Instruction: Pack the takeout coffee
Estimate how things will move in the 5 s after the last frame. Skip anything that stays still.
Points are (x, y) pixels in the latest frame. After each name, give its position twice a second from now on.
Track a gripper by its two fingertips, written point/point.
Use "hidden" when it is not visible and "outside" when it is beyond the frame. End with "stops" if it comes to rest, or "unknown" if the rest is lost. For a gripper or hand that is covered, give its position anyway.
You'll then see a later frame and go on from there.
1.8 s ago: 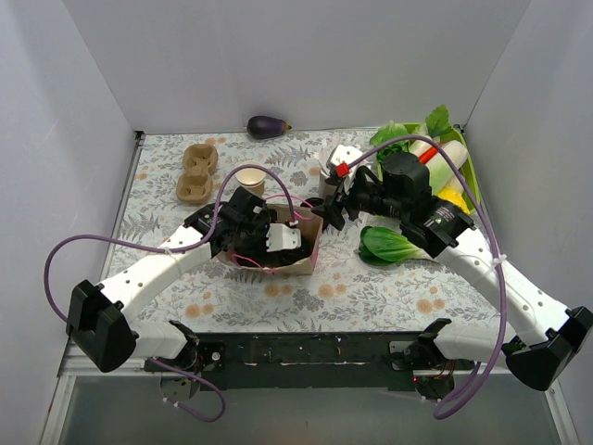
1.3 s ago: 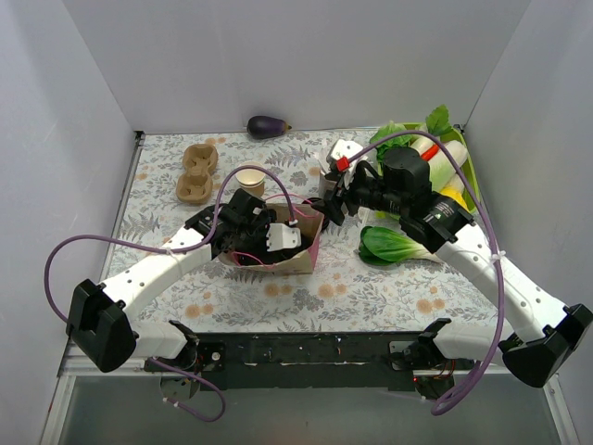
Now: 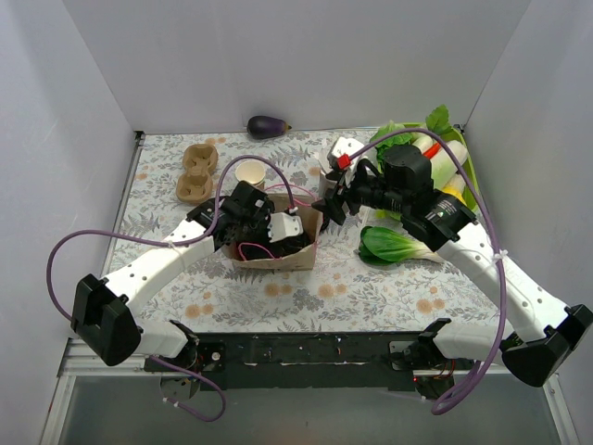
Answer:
white wrapped straw: hidden hidden hidden hidden hidden (343, 174) (343, 174) (343, 174) (343, 174) (343, 173) (347, 162)
robot's left gripper: (255, 227)/(260, 255) (254, 222)/(262, 256) (260, 209)/(271, 244) (270, 187)/(287, 222) (276, 160)/(295, 198) (251, 93)/(286, 133) (198, 97)/(240, 120) (144, 161)/(178, 154) (153, 159)/(186, 152) stops
robot's right gripper: (312, 202)/(326, 175) (313, 198)/(328, 170) (314, 195)/(330, 168) (319, 176)/(340, 148) (327, 167)/(348, 141) (345, 144)/(365, 127) (358, 151)/(377, 139) (361, 154)/(381, 141) (362, 165)/(376, 154) (359, 166)/(366, 161) (360, 154)/(360, 154)

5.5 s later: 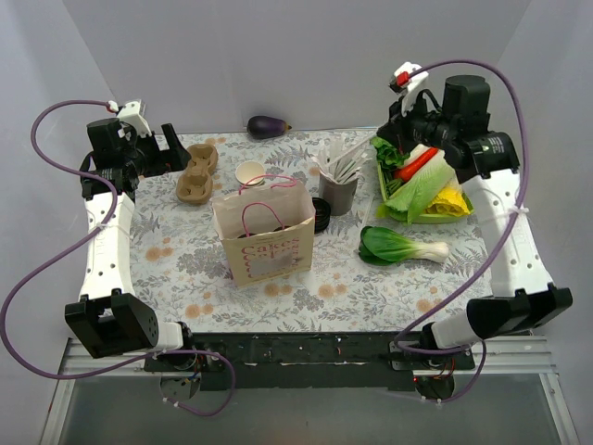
white wrapped straw: (350, 152) (339, 163) (310, 210) (293, 224) (284, 228) stops
white wrapped straw: (336, 172) (336, 172) (336, 172) (336, 172) (336, 172) (336, 172) (336, 168) (331, 164) (311, 183) (295, 210) (286, 228)
robot's left gripper: (157, 160)/(190, 154) (157, 157)/(190, 152) (157, 156)/(189, 151) (155, 159)/(188, 155) (154, 160)/(187, 156) (153, 160)/(186, 156) (153, 160)/(187, 156) (154, 160)/(188, 156) (156, 159)/(189, 156) (154, 157)/(188, 154) (142, 139)/(177, 133)
robot's right gripper: (379, 131)/(379, 131) (383, 140)/(383, 140) (345, 177)/(347, 170) (340, 163)/(348, 150) (328, 178)/(335, 169) (328, 174)/(329, 173) (335, 164)/(335, 164) (345, 125)/(345, 125) (337, 138)/(337, 138) (317, 129)/(327, 114) (381, 120)/(412, 120)

